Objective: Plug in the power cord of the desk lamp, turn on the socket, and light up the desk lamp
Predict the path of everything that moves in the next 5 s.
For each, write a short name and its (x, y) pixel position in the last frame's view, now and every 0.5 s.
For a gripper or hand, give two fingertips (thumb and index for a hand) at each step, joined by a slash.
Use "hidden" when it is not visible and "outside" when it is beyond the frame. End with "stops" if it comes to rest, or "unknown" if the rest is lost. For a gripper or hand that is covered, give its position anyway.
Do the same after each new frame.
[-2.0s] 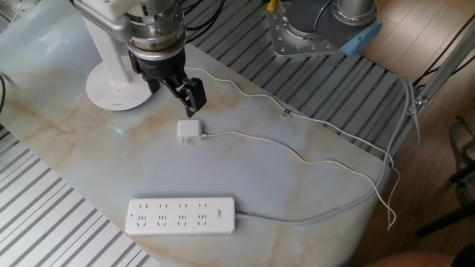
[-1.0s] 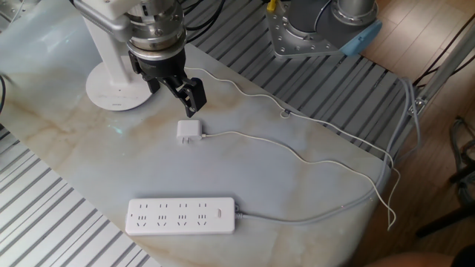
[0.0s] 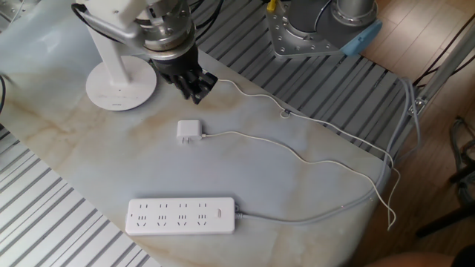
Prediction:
white power adapter plug: (189, 131) (189, 131) (189, 131) (189, 131) (190, 131) (191, 131) (221, 140) (248, 151) (238, 149) (219, 142) (200, 136)
human hand: outside outside outside outside (289, 245)/(284, 239) (258, 145)/(259, 138) (287, 163)/(288, 157) (314, 178)/(315, 172) (304, 173)/(306, 166) (285, 162)/(288, 156) (266, 146)/(269, 139)
gripper: (195, 96)/(194, 96) (198, 95)/(198, 95) (195, 102)/(195, 102) (192, 108)/(191, 108) (187, 109)/(187, 109) (187, 110)/(187, 110) (186, 107)/(185, 106) (196, 102)/(195, 102) (216, 140)/(216, 140) (242, 160)/(242, 159) (244, 165)/(244, 165)

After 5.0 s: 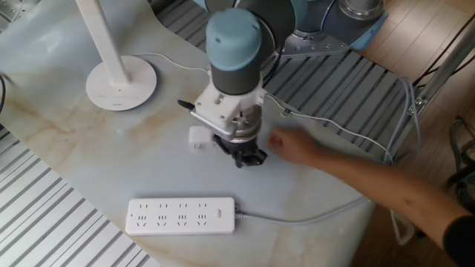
white power adapter plug: (200, 136) (190, 137) (177, 142) (197, 153) (204, 157) (212, 162) (220, 167) (226, 169) (222, 176) (220, 170) (218, 164)
human hand: (266, 146)/(269, 139) (254, 131)/(252, 126) (241, 131)/(242, 125) (253, 173)/(252, 168) (248, 168)/(247, 163) (243, 164)/(241, 158) (244, 170)/(246, 176) (250, 165)/(250, 159) (247, 179)/(248, 175) (243, 177)/(244, 177) (238, 175)/(240, 179)
gripper: (242, 164)/(241, 164) (223, 157)/(222, 157) (203, 149)/(202, 148) (188, 141)/(187, 141) (210, 150)/(210, 150) (223, 153)/(213, 150) (218, 148)/(202, 145) (219, 145)/(201, 145) (224, 143)/(205, 145) (228, 143)/(208, 144) (227, 141)/(210, 142)

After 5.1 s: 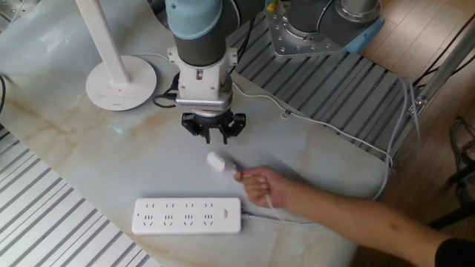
white power adapter plug: (217, 162) (216, 151) (218, 161) (223, 156) (224, 155) (224, 154) (223, 153) (224, 153) (225, 154) (226, 154) (222, 148)
human hand: (237, 175)/(239, 179) (232, 170)/(229, 174) (245, 159)/(242, 165) (247, 163)/(243, 168) (238, 165)/(234, 170) (235, 164)/(231, 171) (239, 166)/(235, 176) (249, 169)/(244, 179) (243, 174)/(240, 183) (240, 174)/(238, 183) (286, 175)/(285, 171)
gripper: (227, 141)/(210, 141) (221, 140)/(205, 136) (226, 142)/(210, 139) (228, 147)/(211, 150) (228, 150)/(212, 156) (221, 152)/(219, 153) (225, 150)/(217, 153) (231, 148)/(216, 154) (234, 149)/(218, 154) (226, 153)/(226, 153) (222, 147)/(222, 147)

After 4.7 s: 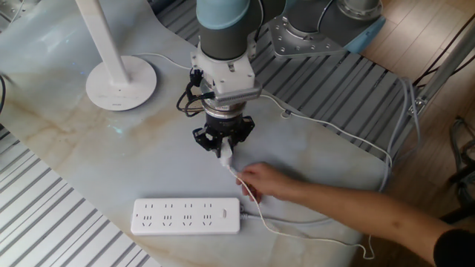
white power adapter plug: (226, 154) (218, 145) (205, 145) (191, 144) (186, 155) (180, 167) (183, 159) (179, 161) (171, 175) (164, 171) (158, 168)
white power strip: (186, 216) (186, 216) (186, 216) (186, 216) (186, 216) (186, 216) (182, 215) (170, 203) (168, 179) stops
human hand: (240, 174)/(238, 182) (305, 179)/(303, 172) (318, 202)/(316, 193) (331, 224)/(328, 214) (293, 225)/(287, 207) (255, 227)/(246, 200) (234, 232)/(229, 194) (220, 222)/(217, 184) (202, 214)/(217, 174) (251, 212)/(256, 190) (290, 210)/(288, 202)
gripper: (226, 152)/(226, 152) (221, 145)/(221, 145) (213, 141)/(212, 141) (196, 140)/(196, 140) (183, 153)/(183, 153) (183, 165)/(182, 165) (186, 156)/(185, 156) (181, 156)/(181, 156) (173, 171)/(172, 171) (162, 174)/(161, 174) (157, 166)/(156, 166)

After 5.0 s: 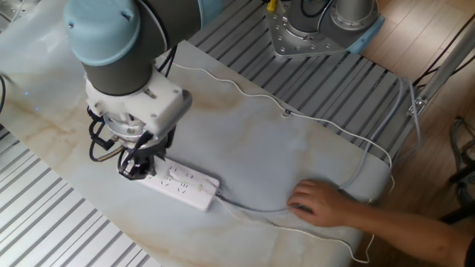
white power adapter plug: (158, 168) (154, 159) (155, 161) (155, 164) (156, 165) stops

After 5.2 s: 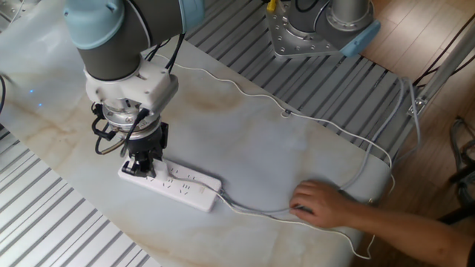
white power adapter plug: (158, 169) (158, 170) (157, 168) (154, 164) (151, 161) stops
white power strip: (170, 182) (170, 182) (169, 180) (168, 177) (166, 173) stops
human hand: (290, 211)/(289, 204) (303, 219)/(299, 209) (305, 203)/(300, 193) (305, 173)/(300, 164) (305, 142)/(299, 136) (304, 144)/(298, 138) (303, 146)/(296, 140) stops
gripper: (157, 169)/(157, 169) (156, 171)/(156, 171) (155, 150)/(139, 171) (156, 141)/(143, 155) (162, 136)/(162, 136) (185, 141)/(184, 141) (194, 163)/(193, 163) (195, 177)/(194, 177) (194, 182)/(194, 182) stops

